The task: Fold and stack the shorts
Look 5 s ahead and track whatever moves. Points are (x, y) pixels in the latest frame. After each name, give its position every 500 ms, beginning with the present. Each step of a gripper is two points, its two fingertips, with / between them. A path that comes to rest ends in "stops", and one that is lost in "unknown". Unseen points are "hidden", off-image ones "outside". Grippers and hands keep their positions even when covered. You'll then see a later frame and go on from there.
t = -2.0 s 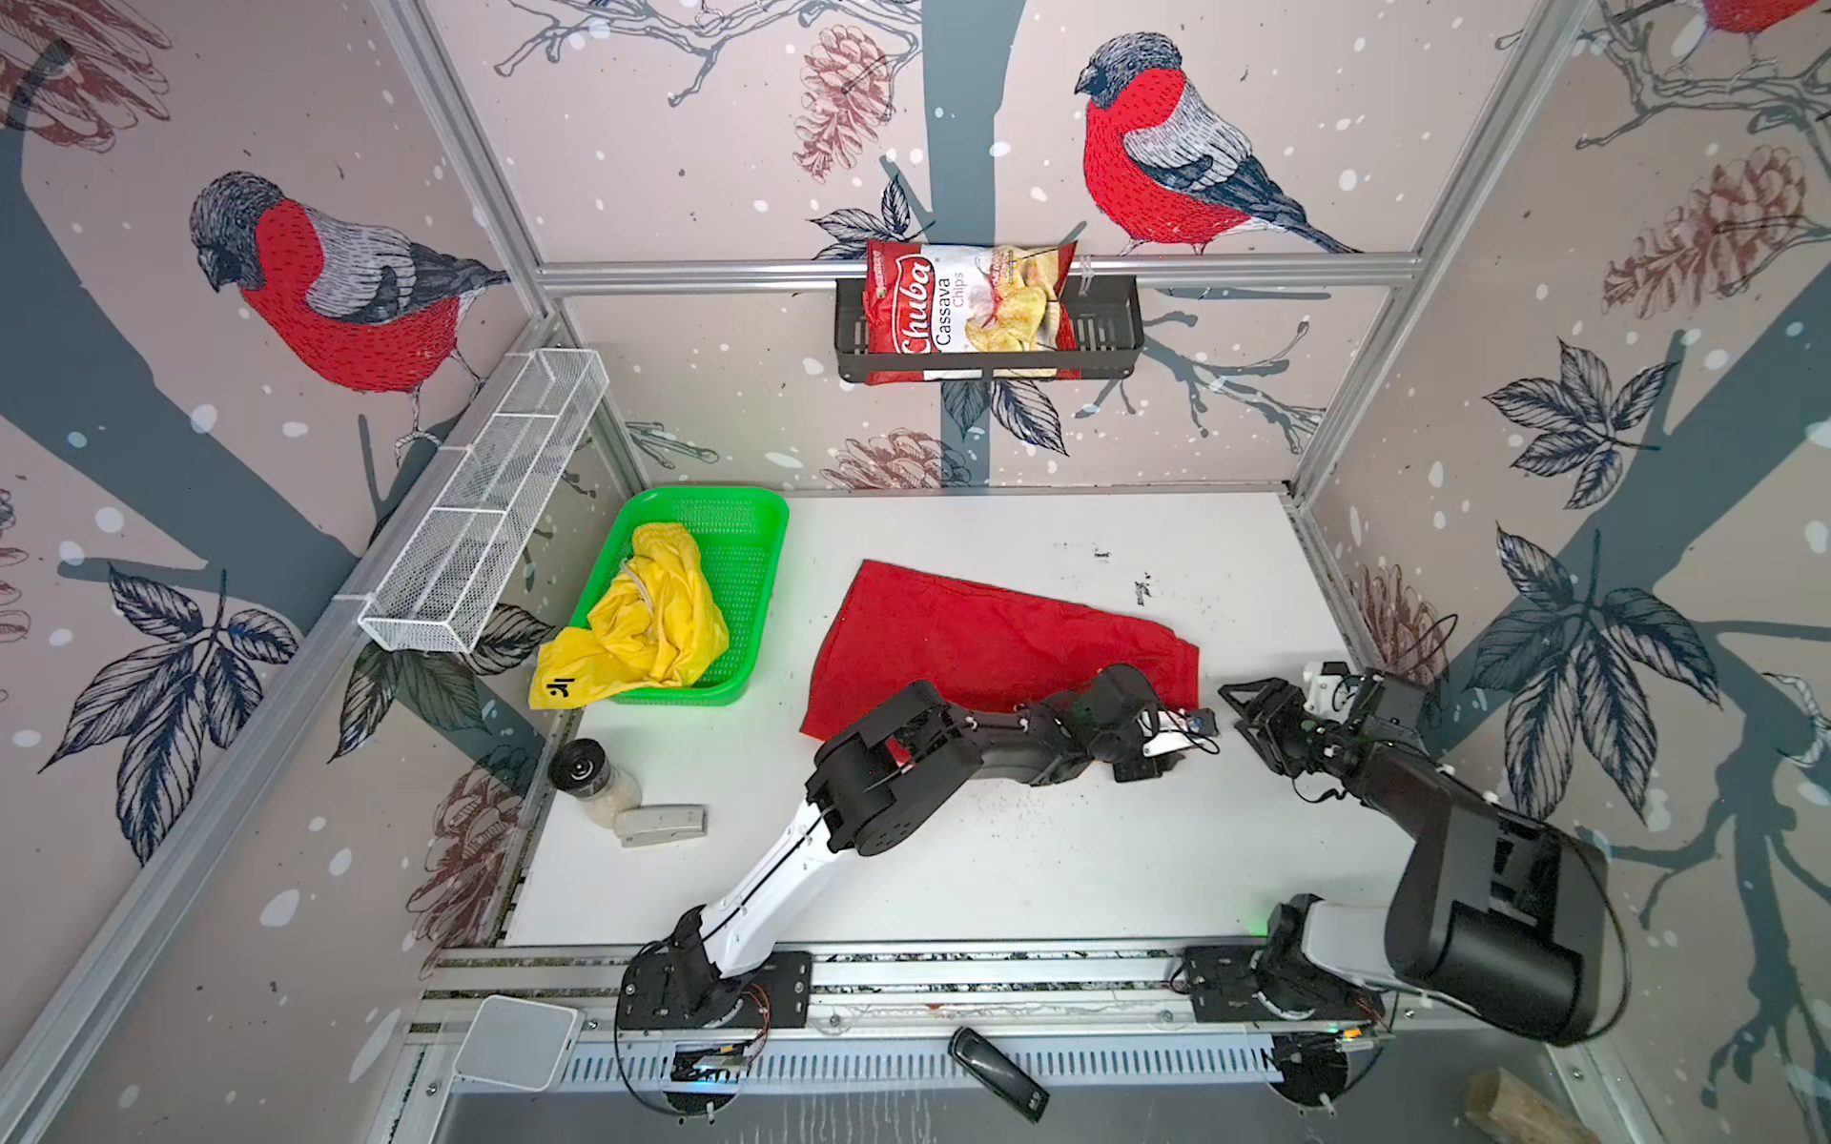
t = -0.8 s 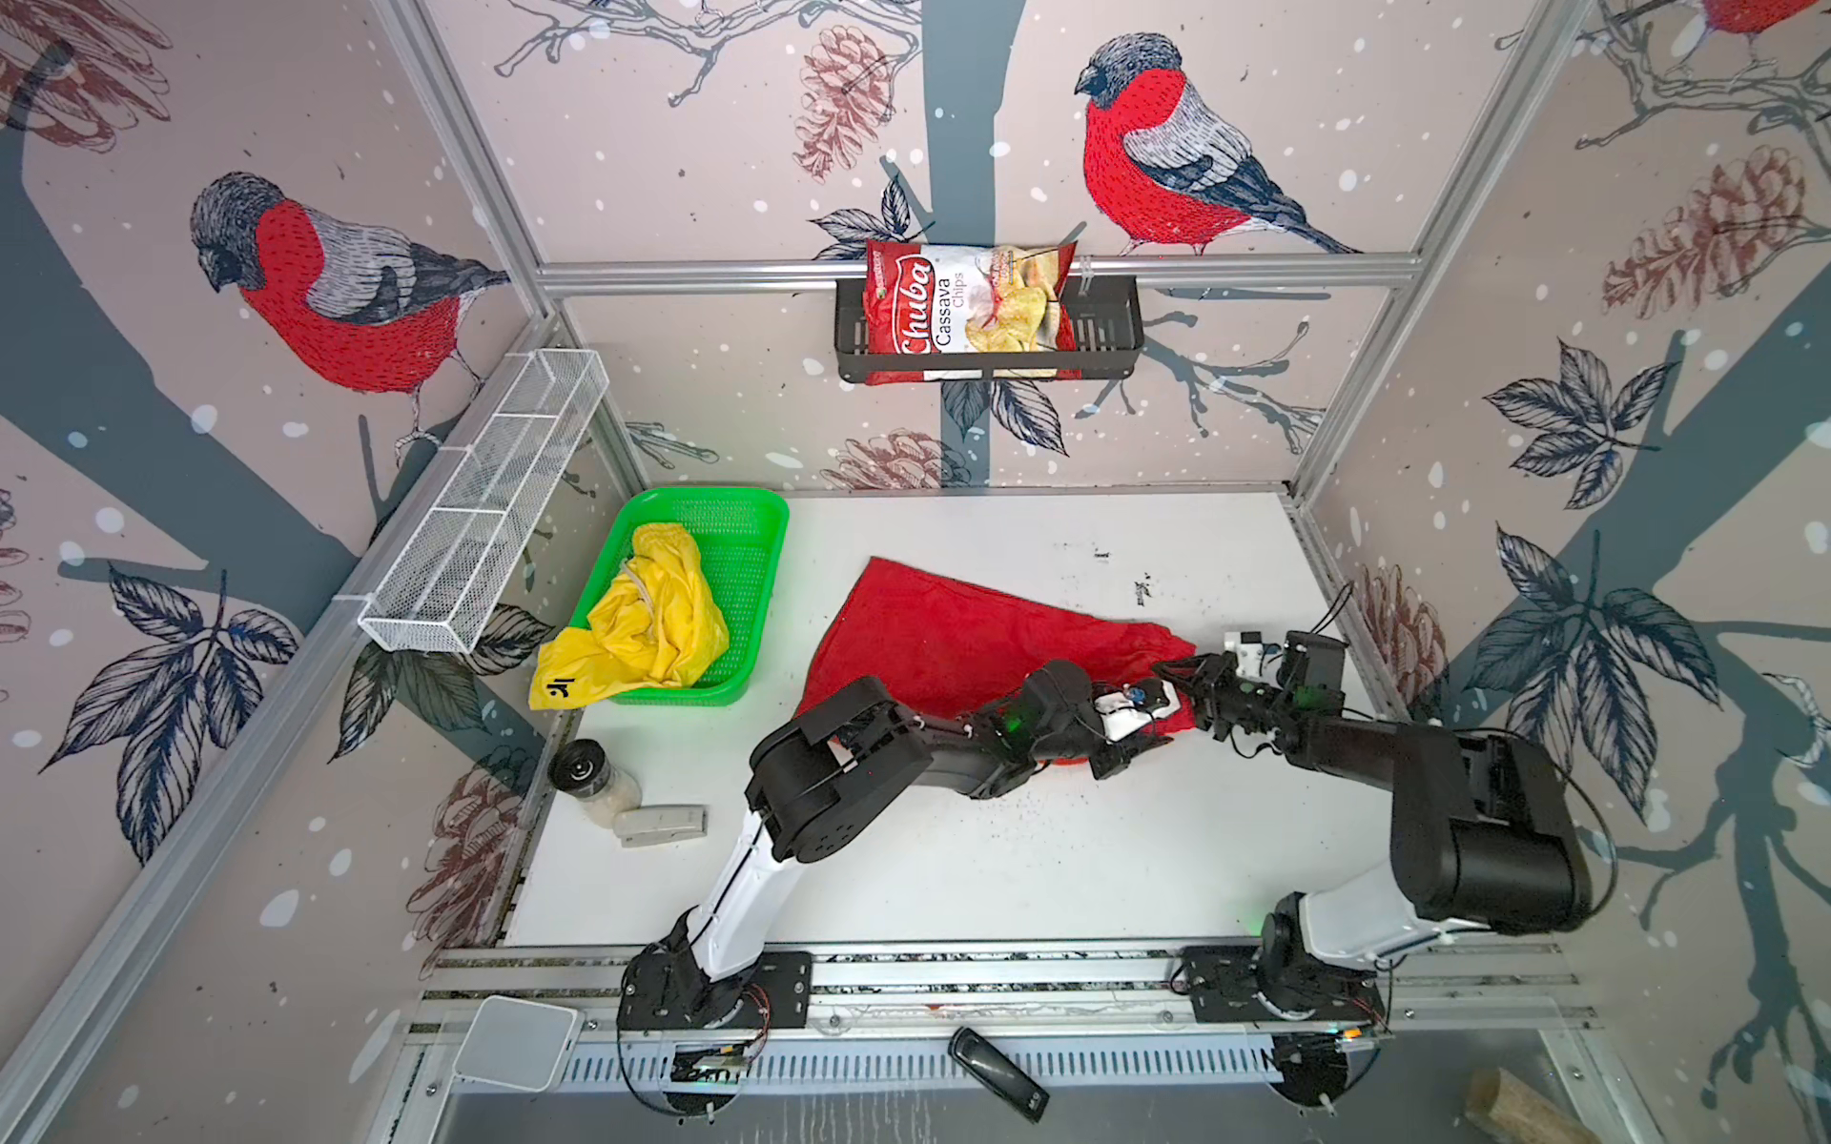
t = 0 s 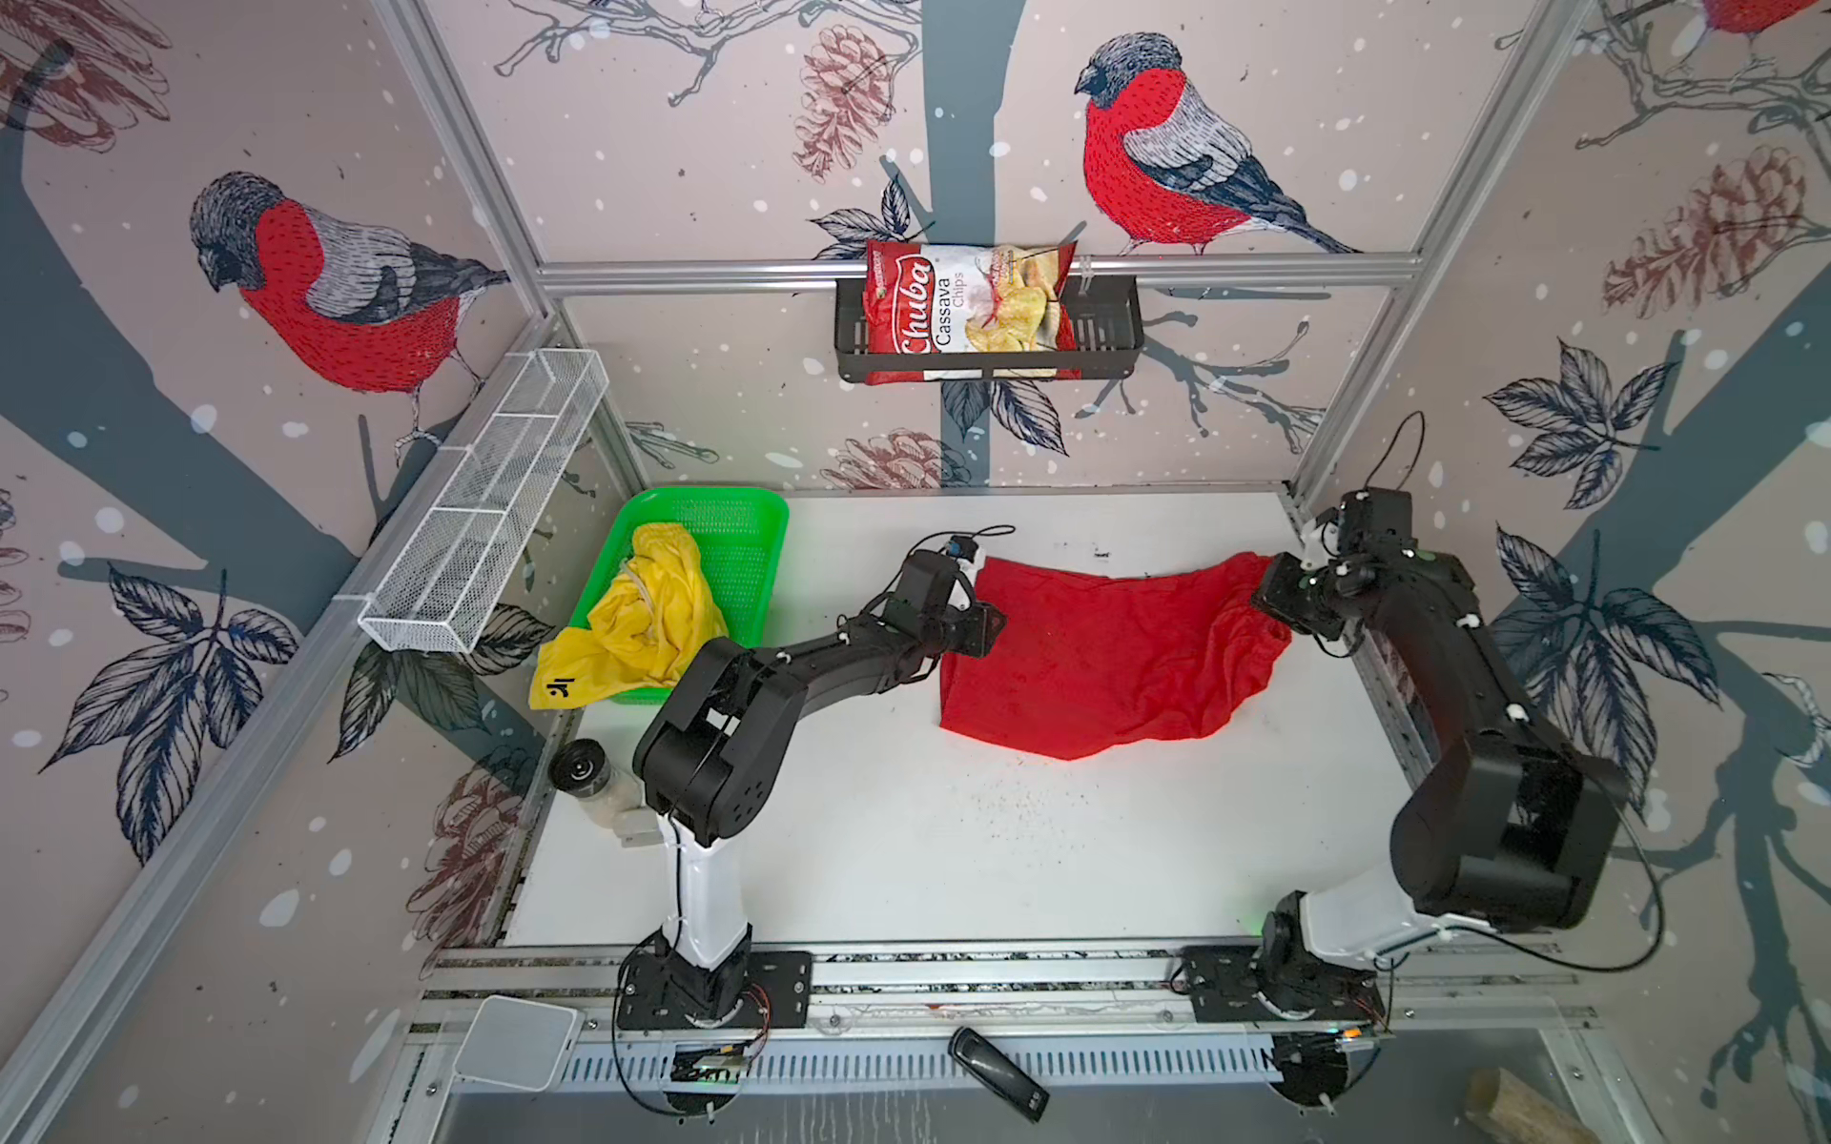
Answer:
red shorts: (1107, 652) (1081, 639) (1059, 643) (1051, 646) (1048, 646) (1081, 619) (1155, 596) (1196, 596) (1213, 598) stops
yellow shorts: (641, 626) (641, 626) (641, 626) (641, 626) (641, 626) (641, 626) (641, 626) (641, 626) (641, 626) (641, 626) (675, 591)
left gripper: (1001, 618)/(998, 629) (980, 647)/(979, 659) (976, 655)/(976, 666) (950, 648)/(948, 666) (912, 636)/(907, 666) (900, 635)/(897, 669) (900, 627)/(897, 664) (874, 591)/(875, 628) (826, 540)/(832, 577) (732, 532)/(738, 560) (719, 473)/(723, 492)
right gripper: (1256, 586)/(1256, 601) (1162, 523)/(1162, 538) (1043, 544)/(1043, 559) (986, 576)/(986, 592) (959, 595)/(959, 612) (1002, 611)/(1002, 628) (1088, 591)/(1088, 608) (1123, 559)/(1123, 582) (1117, 522)/(1117, 554) (1001, 583)/(1007, 618) (982, 573)/(991, 607)

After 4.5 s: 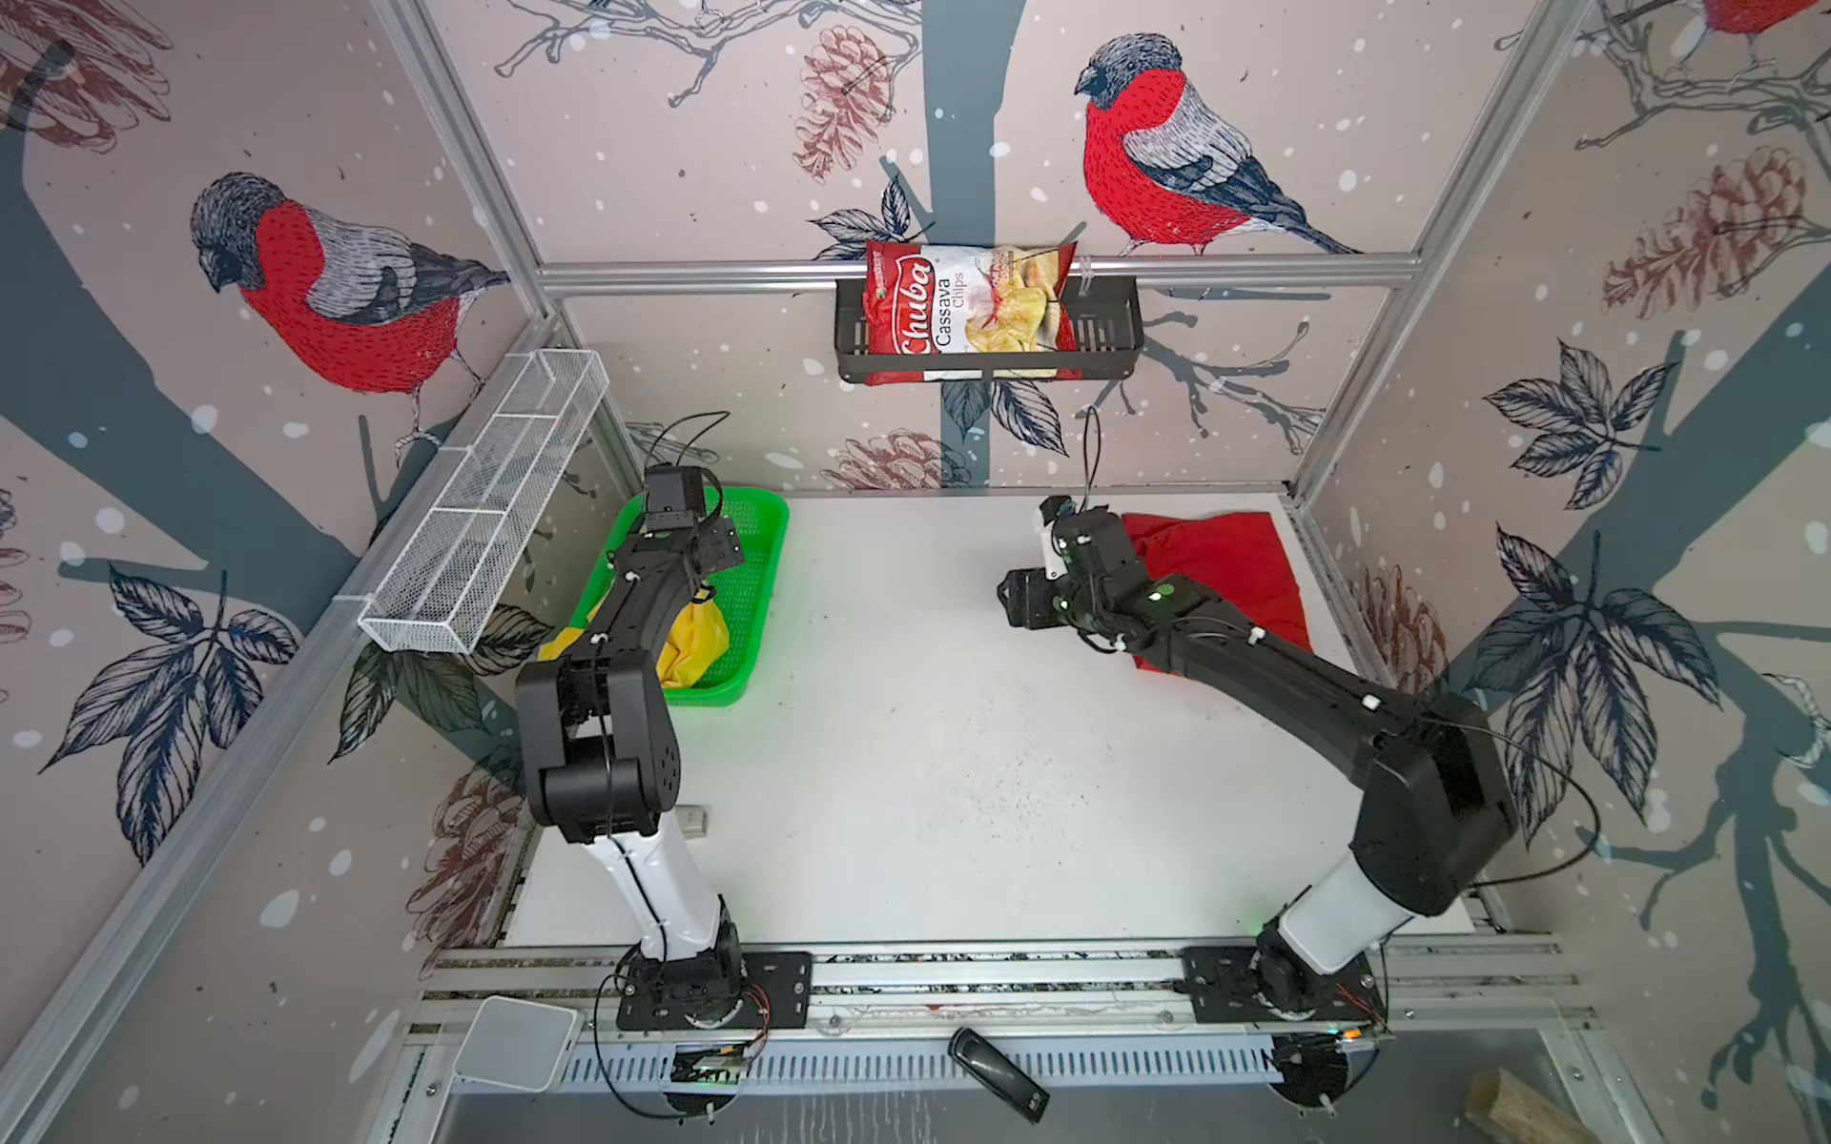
yellow shorts: (641, 626) (675, 591) (714, 554) (831, 510) (924, 681) (924, 681) (924, 681) (903, 640) (864, 565) (907, 652) (938, 701)
left gripper: (732, 532)/(738, 561) (719, 473)/(723, 493) (714, 417)/(717, 429) (827, 420)/(826, 439) (913, 581)/(898, 618) (915, 616)/(898, 650) (925, 574)/(907, 607) (935, 519)/(920, 546) (931, 440)/(928, 454) (1034, 688)/(1019, 708) (1036, 755)/(1002, 784)
right gripper: (1001, 583)/(1007, 618) (982, 573)/(991, 607) (969, 560)/(980, 595) (1033, 521)/(1044, 558) (1029, 571)/(1038, 608) (976, 563)/(988, 595) (989, 566)/(1002, 599) (1017, 559)/(1032, 592) (1050, 531)/(1073, 568) (1087, 615)/(1112, 649) (1090, 729)/(1122, 764)

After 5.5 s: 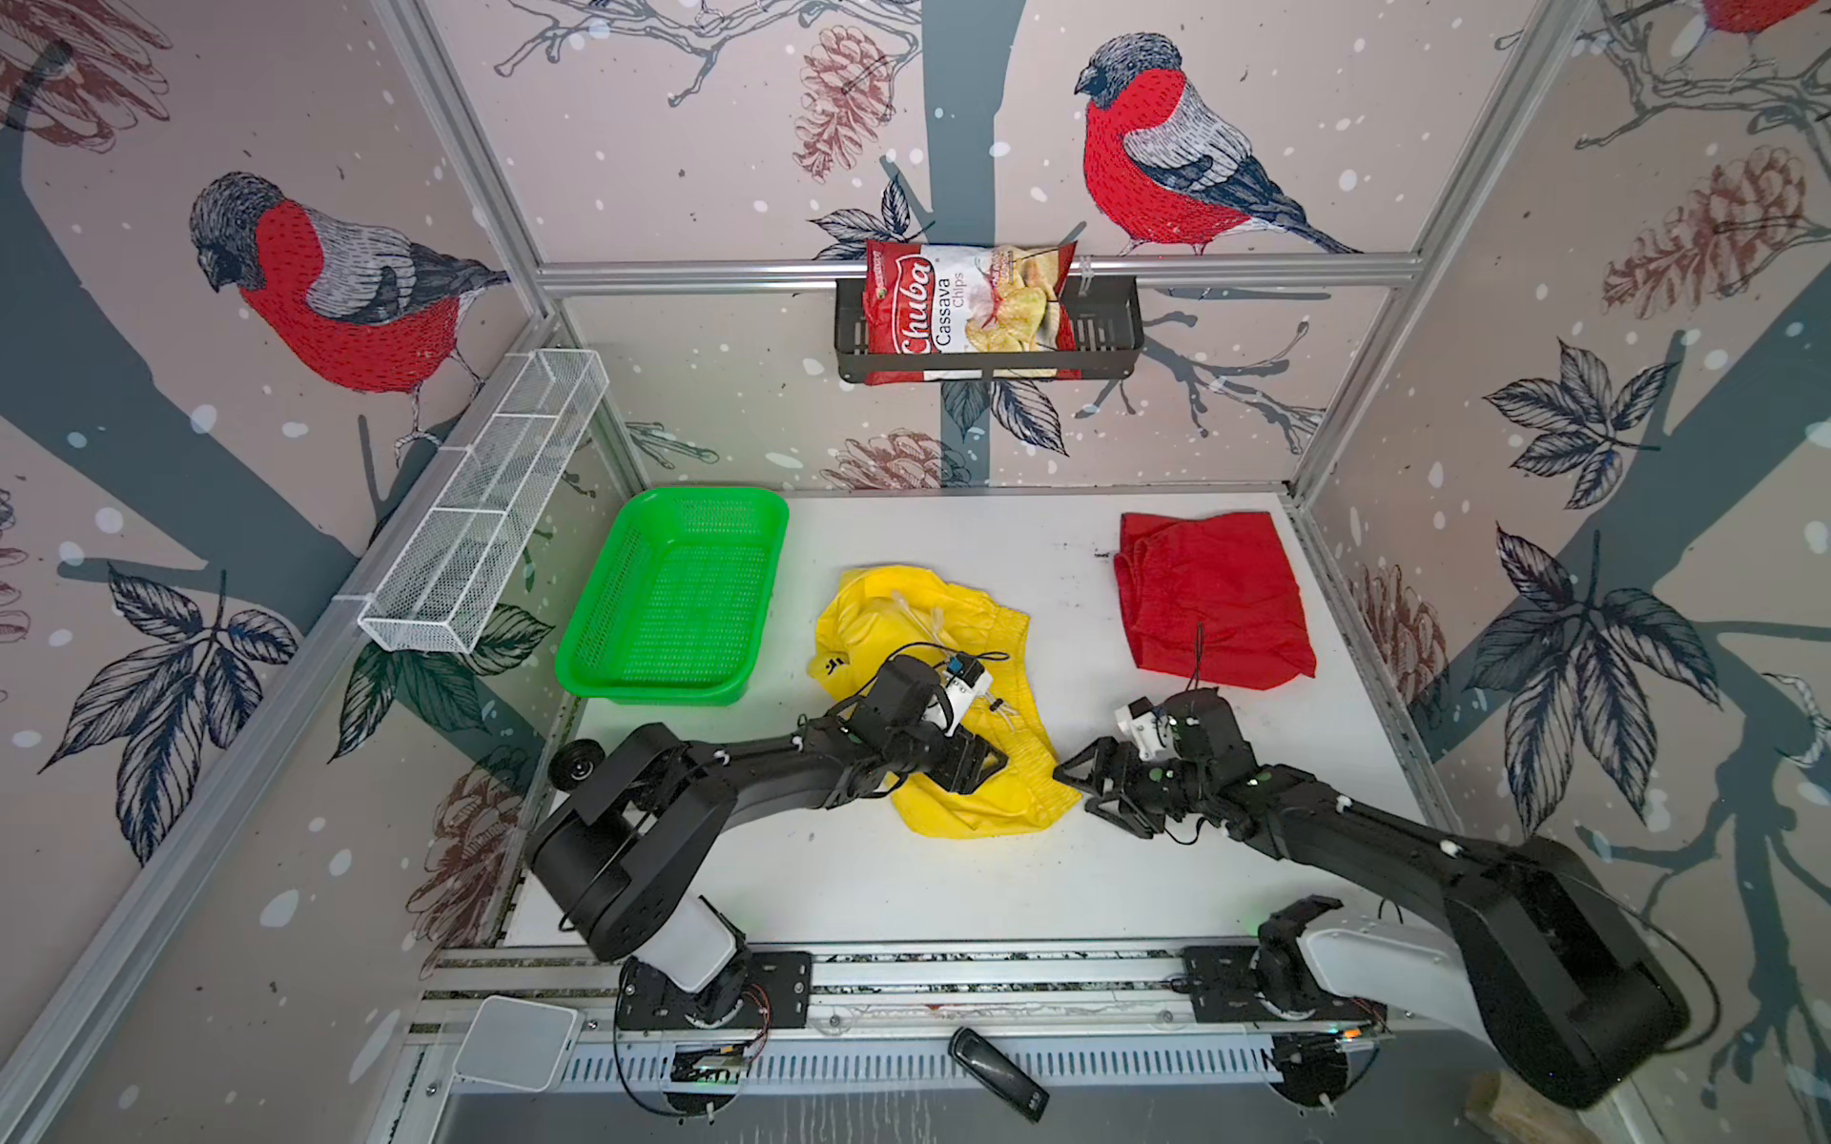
yellow shorts: (938, 701) (938, 701) (953, 655) (1029, 587) (1061, 558) (1077, 547) (1081, 549) (1113, 552) (1081, 506) (1021, 458) (961, 409)
left gripper: (1007, 758)/(978, 786) (1007, 758)/(978, 786) (1012, 696)/(976, 741) (1004, 668)/(966, 718) (981, 657)/(946, 715) (980, 678)/(944, 731) (987, 666)/(956, 715) (933, 603)/(933, 621) (792, 506)/(792, 523) (782, 466)/(782, 482) (772, 426)/(772, 440)
right gripper: (1053, 772)/(1087, 807) (1033, 772)/(1070, 804) (1061, 622)/(1075, 637) (1063, 473)/(1071, 487) (1096, 391)/(1102, 405) (1123, 366)/(1129, 380) (1130, 366)/(1136, 380) (1216, 386)/(1219, 400) (1293, 403)/(1296, 418) (1239, 362)/(1242, 376) (1184, 320)/(1187, 335)

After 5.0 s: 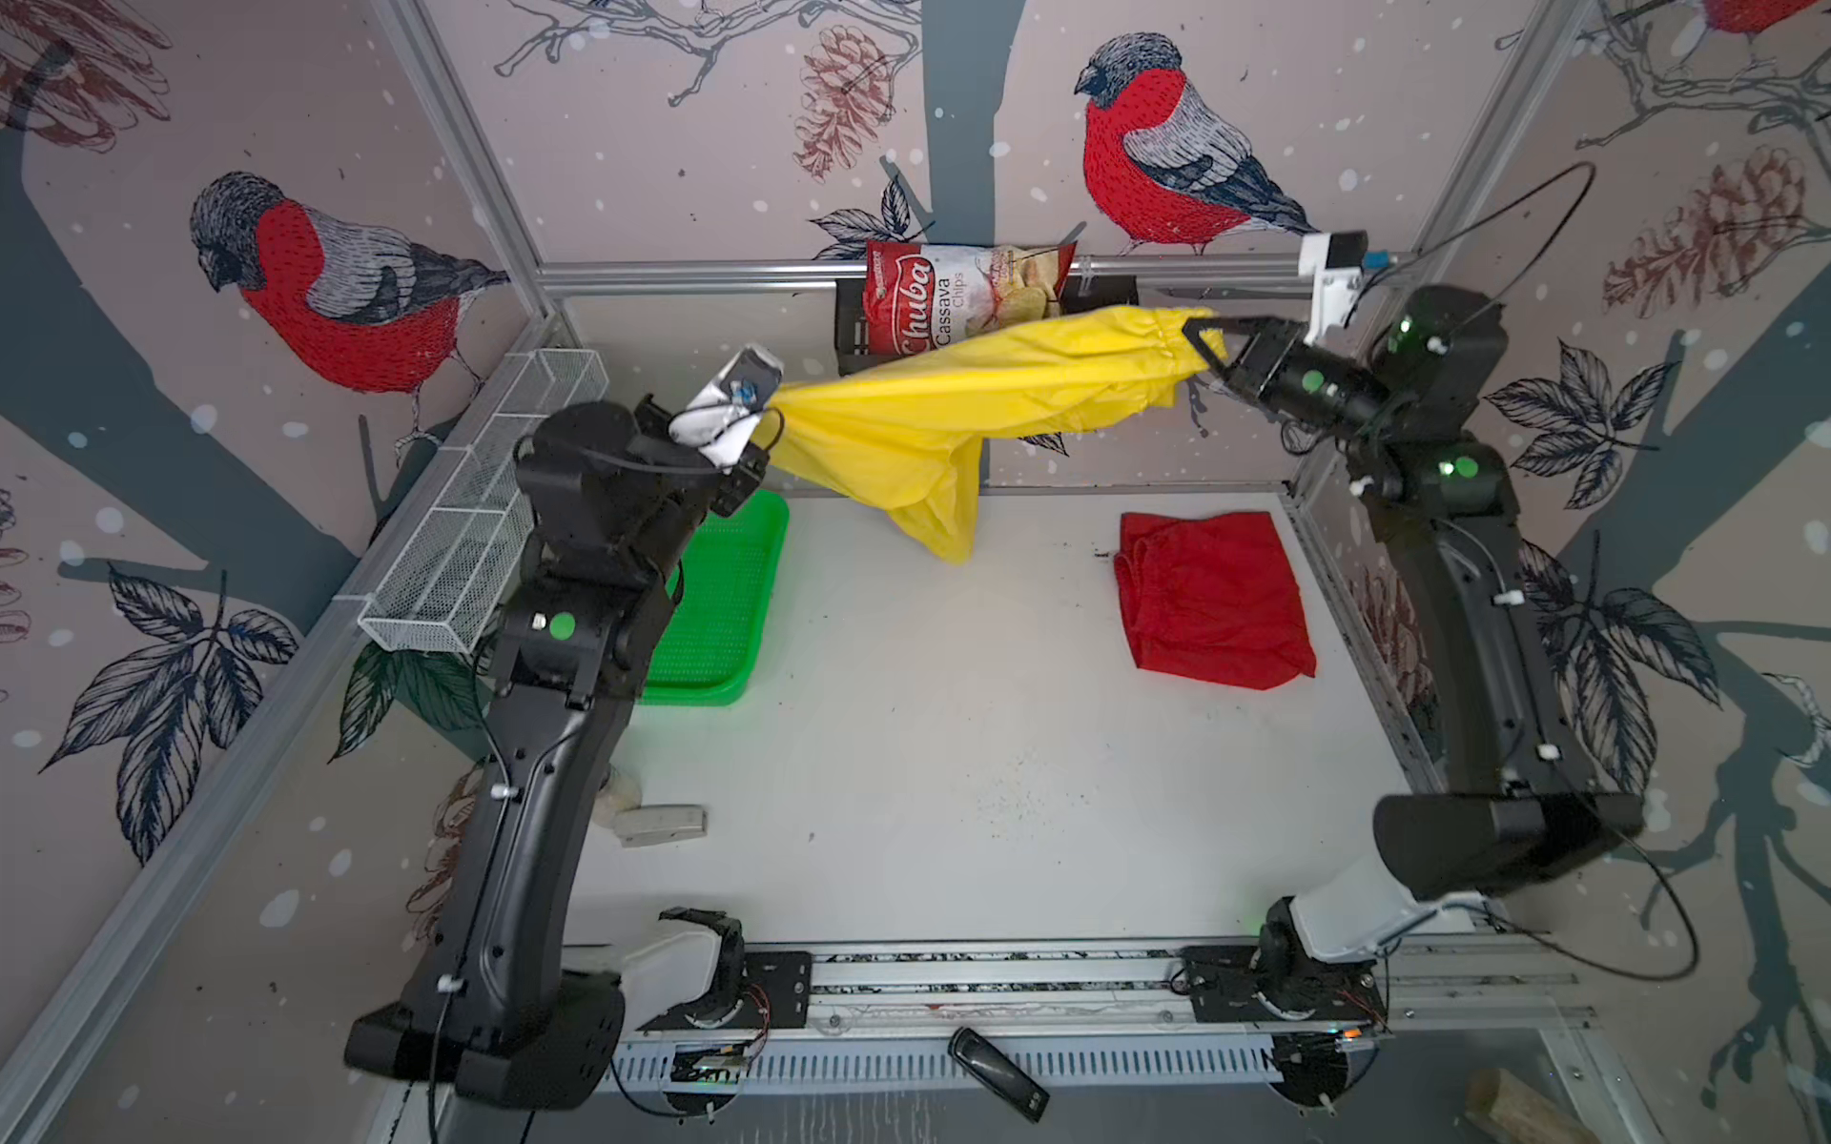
yellow shorts: (961, 409) (976, 595) (981, 678) (970, 703) (971, 711) (986, 726) (989, 736) (990, 738) (989, 735) (987, 722) (984, 718)
left gripper: (772, 426)/(772, 440) (823, 672)/(825, 686) (860, 817)/(849, 840) (894, 802)/(869, 832) (931, 719)/(905, 757) (891, 695)/(876, 731) (845, 705)/(840, 734) (835, 716)/(835, 744) (828, 717)/(828, 740) (810, 680)/(809, 697) (815, 634)/(810, 663)
right gripper: (1184, 320)/(1187, 335) (1156, 606)/(1161, 618) (1159, 707)/(1181, 732) (1095, 704)/(1123, 730) (1092, 733)/(1109, 752) (1062, 709)/(1080, 726) (983, 643)/(1005, 664) (962, 641)/(981, 659) (966, 646)/(980, 660) (978, 636)/(990, 653) (986, 609)/(1004, 638)

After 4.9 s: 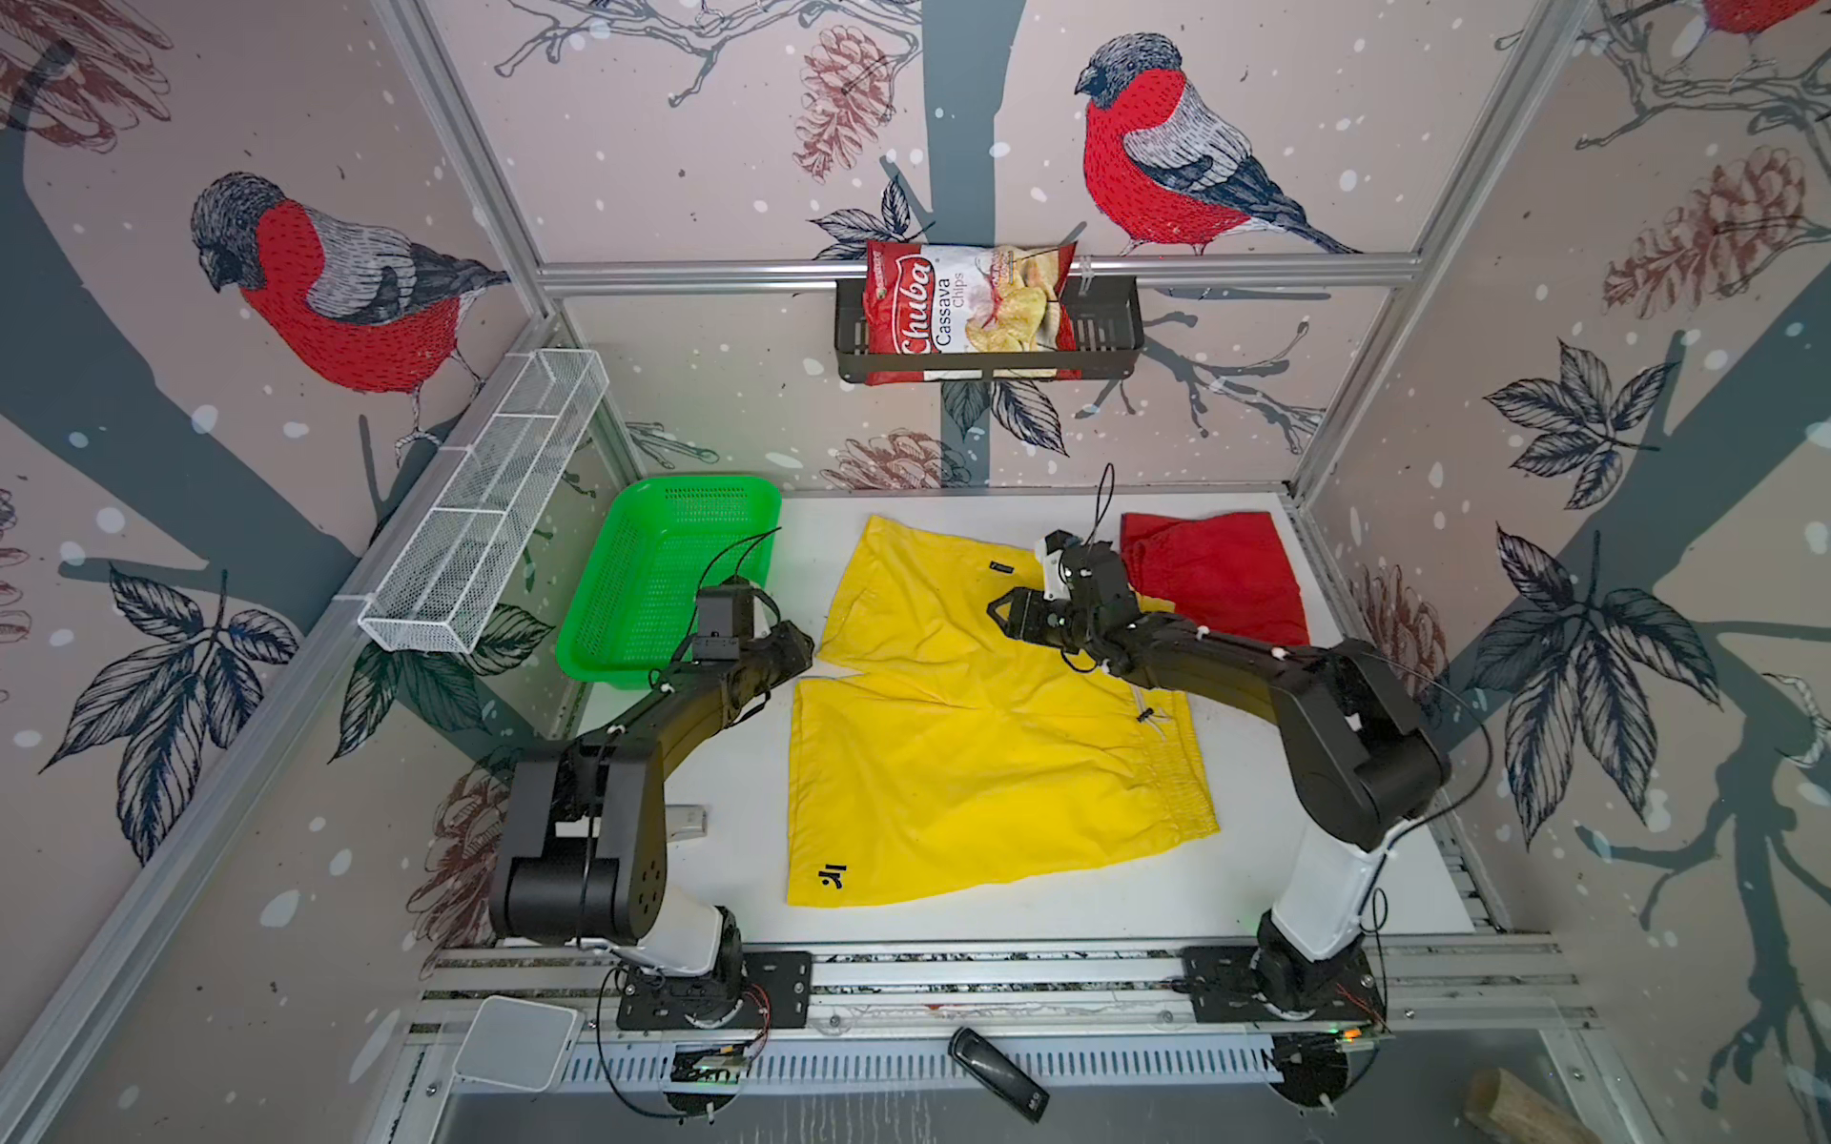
left gripper: (812, 641)/(807, 669) (827, 606)/(821, 638) (855, 589)/(850, 618) (870, 589)/(867, 612) (858, 587)/(857, 603) (853, 590)/(852, 608) (887, 592)/(885, 623) (881, 583)/(879, 616) (875, 582)/(875, 614) (887, 617)/(887, 640) (886, 591)/(886, 611)
right gripper: (987, 606)/(1004, 635) (981, 621)/(1001, 649) (961, 601)/(978, 626) (964, 606)/(978, 626) (971, 602)/(986, 619) (983, 596)/(995, 616) (987, 592)/(1004, 620) (992, 572)/(1009, 602) (997, 564)/(1014, 594) (1003, 611)/(1018, 633) (1019, 588)/(1031, 606)

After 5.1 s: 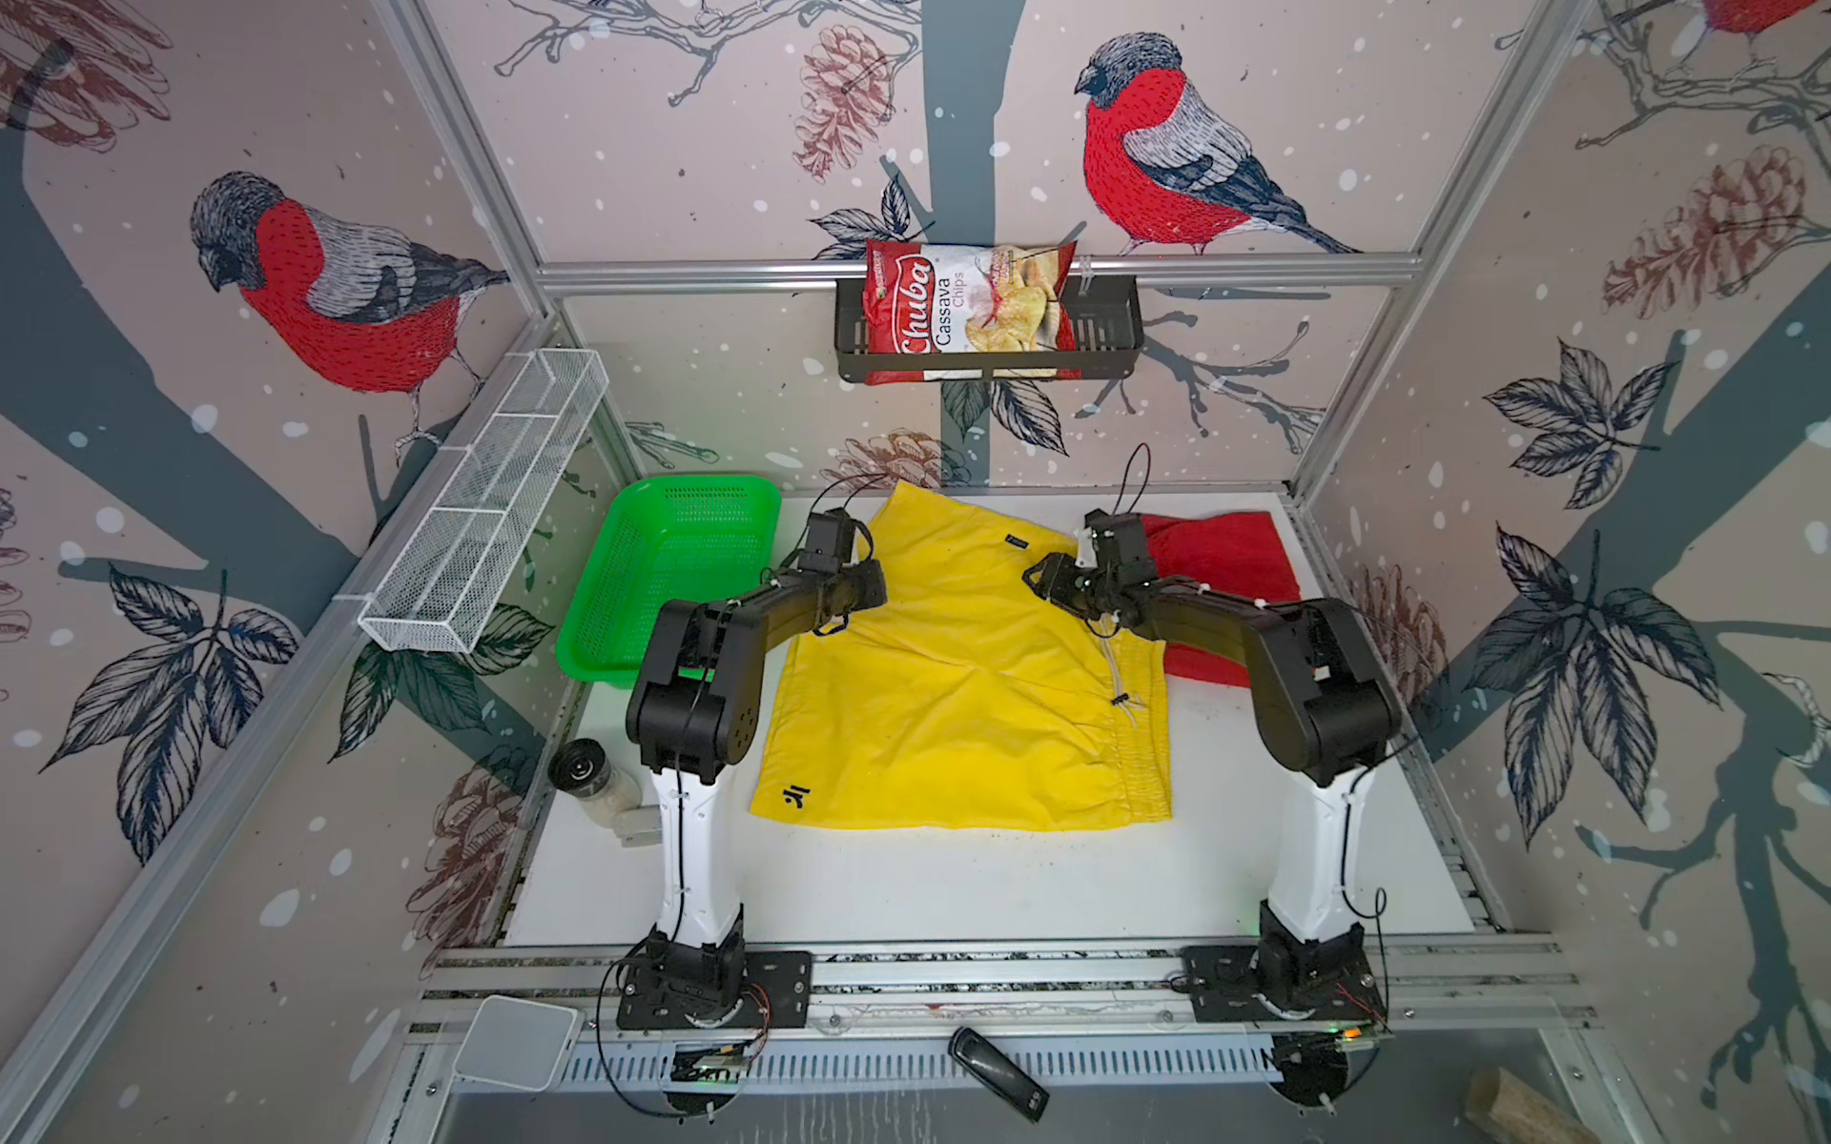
left gripper: (884, 578)/(884, 598) (886, 618)/(880, 645) (887, 655)/(875, 689) (888, 655)/(877, 689) (890, 654)/(878, 688) (885, 648)/(875, 683) (865, 648)/(856, 681) (835, 687)/(823, 720) (803, 731)/(777, 769) (788, 759)/(760, 802) (784, 772)/(755, 818)
right gripper: (1024, 575)/(1036, 592) (1091, 668)/(1111, 701) (1152, 757)/(1181, 806) (1143, 767)/(1176, 819) (1131, 762)/(1167, 818) (1119, 761)/(1153, 807) (1119, 750)/(1139, 772) stops

